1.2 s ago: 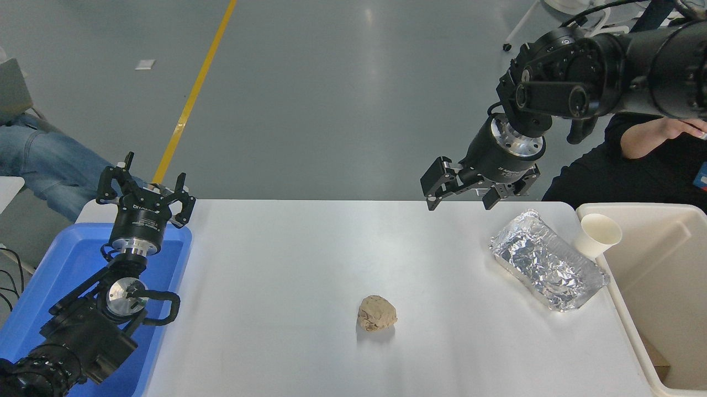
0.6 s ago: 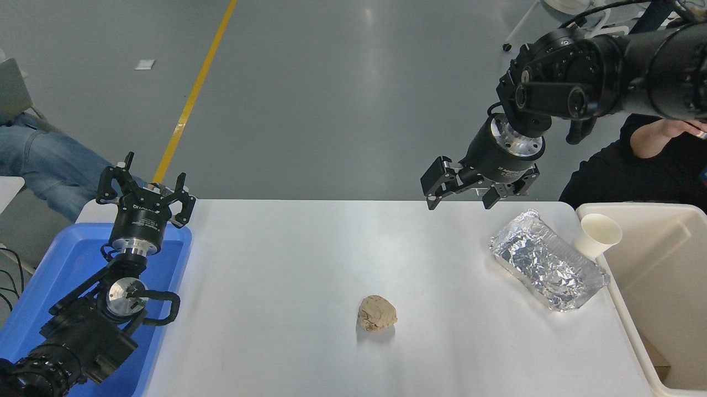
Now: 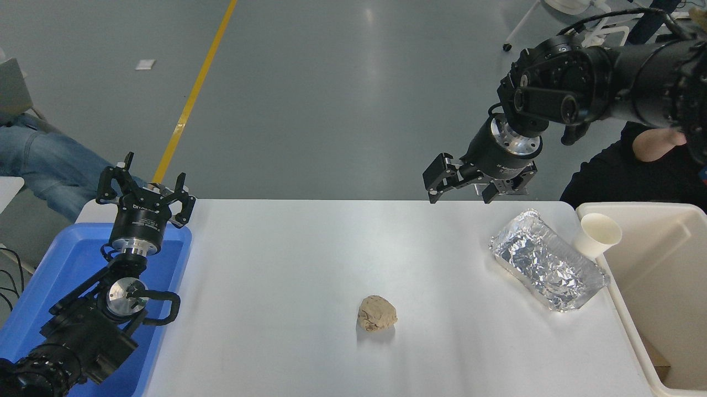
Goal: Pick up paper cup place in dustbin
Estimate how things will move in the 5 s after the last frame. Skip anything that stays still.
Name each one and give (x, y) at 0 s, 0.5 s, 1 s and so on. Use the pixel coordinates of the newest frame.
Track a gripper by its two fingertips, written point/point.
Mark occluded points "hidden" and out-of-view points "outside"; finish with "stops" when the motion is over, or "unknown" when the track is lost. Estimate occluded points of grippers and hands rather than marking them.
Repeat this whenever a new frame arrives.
white paper cup: (597, 236) (597, 236) (597, 236) (597, 236) (597, 236) (597, 236) (597, 236) (597, 236) (597, 238) (600, 240) (624, 200)
robot's right gripper: (438, 200)/(487, 199) (438, 203)/(485, 203) (467, 188)/(513, 196) (540, 184)/(585, 193) (596, 201)/(644, 211) (598, 228)/(643, 242) (603, 232)/(644, 246) (607, 236)/(637, 246) (612, 245)/(618, 247) (615, 248)/(615, 248) (647, 211)/(647, 211)

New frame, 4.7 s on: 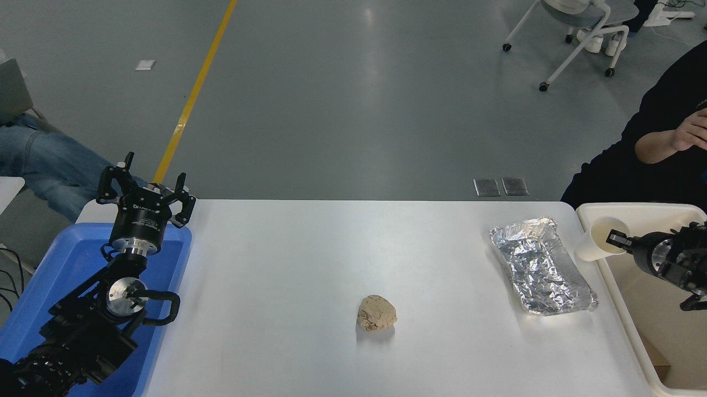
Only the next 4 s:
white paper cup: (602, 239) (641, 167) (684, 107) hidden (699, 269) (686, 295) hidden hidden hidden
robot's right gripper: (625, 242)/(625, 242) (666, 177)/(666, 177) outside outside outside (701, 279)/outside (667, 227)/outside (525, 126)/(565, 147) (432, 178)/(482, 185)

